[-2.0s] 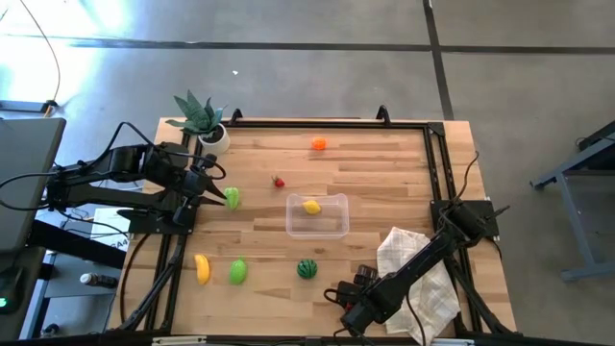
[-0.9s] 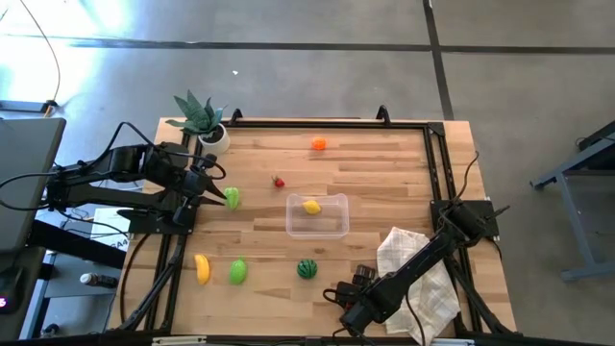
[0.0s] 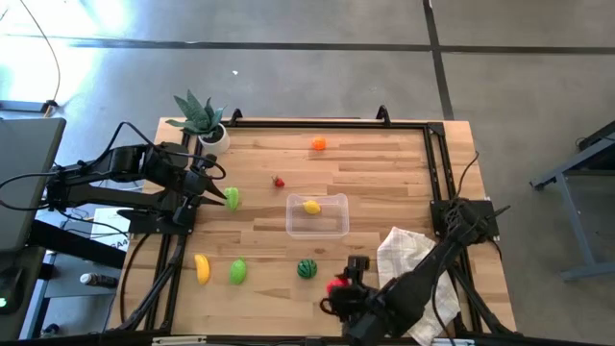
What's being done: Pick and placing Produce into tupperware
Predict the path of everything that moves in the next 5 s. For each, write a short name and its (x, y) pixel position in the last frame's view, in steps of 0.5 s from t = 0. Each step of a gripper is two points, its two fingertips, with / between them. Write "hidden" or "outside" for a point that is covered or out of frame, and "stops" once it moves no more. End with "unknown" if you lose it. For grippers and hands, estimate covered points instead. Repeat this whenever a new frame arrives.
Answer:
red toy tomato: (337, 287) hidden hidden hidden (327, 214) stops
robot's right gripper: (333, 296)/(336, 275) (312, 236)/(322, 218) (317, 197)/(327, 182) (322, 221)/(330, 208) (328, 225)/(335, 212) stops

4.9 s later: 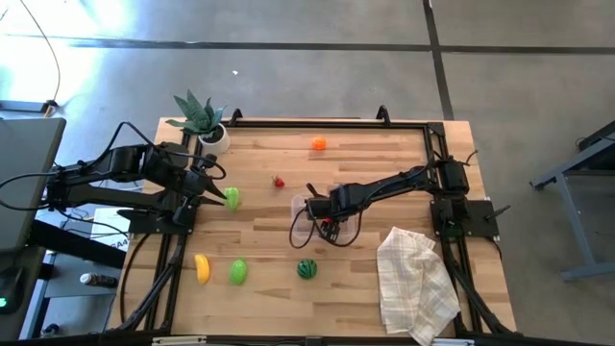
robot's right gripper: (329, 225)/(335, 209) (324, 222)/(330, 206) (327, 222)/(334, 206) (324, 222)/(331, 207) (323, 222)/(331, 207) (322, 226)/(330, 211) (320, 228)/(329, 210) (320, 226)/(330, 208) (315, 214)/(328, 196) (319, 177)/(332, 158) (323, 150)/(335, 139)

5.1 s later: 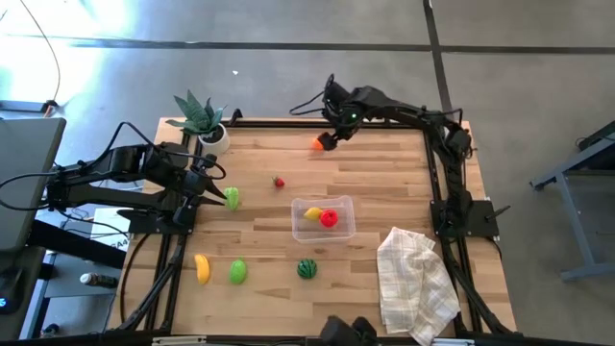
robot's right gripper: (323, 149)/(336, 140) (305, 144)/(320, 141) (305, 144)/(322, 139) (311, 148)/(328, 142) (309, 151)/(326, 146) (308, 147)/(325, 143) (308, 146)/(324, 143) (307, 146)/(322, 143) stops

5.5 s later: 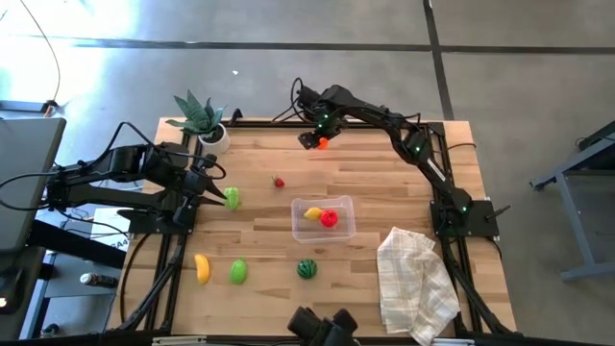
toy orange: (321, 142) (323, 149) hidden (306, 224) stops
robot's right gripper: (313, 148)/(324, 142) (313, 161)/(321, 151) (310, 210)/(313, 196) (309, 241)/(309, 227) (305, 237)/(304, 223) stops

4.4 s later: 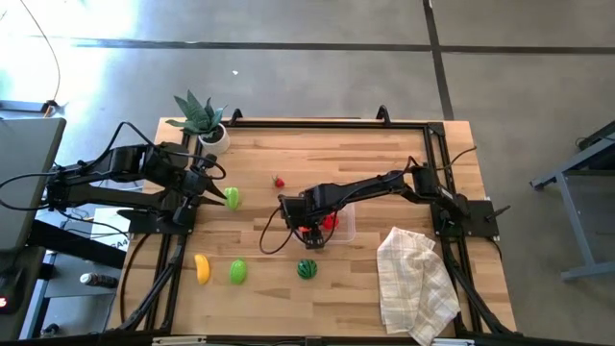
robot's right gripper: (306, 235)/(304, 221) (305, 236)/(303, 222) (304, 236)/(303, 222) (302, 234)/(302, 220) (302, 237)/(301, 218) (301, 235)/(301, 216) (302, 225)/(303, 205) (322, 230)/(322, 208) (341, 272)/(344, 247) (327, 276)/(347, 266) (300, 273)/(321, 270)

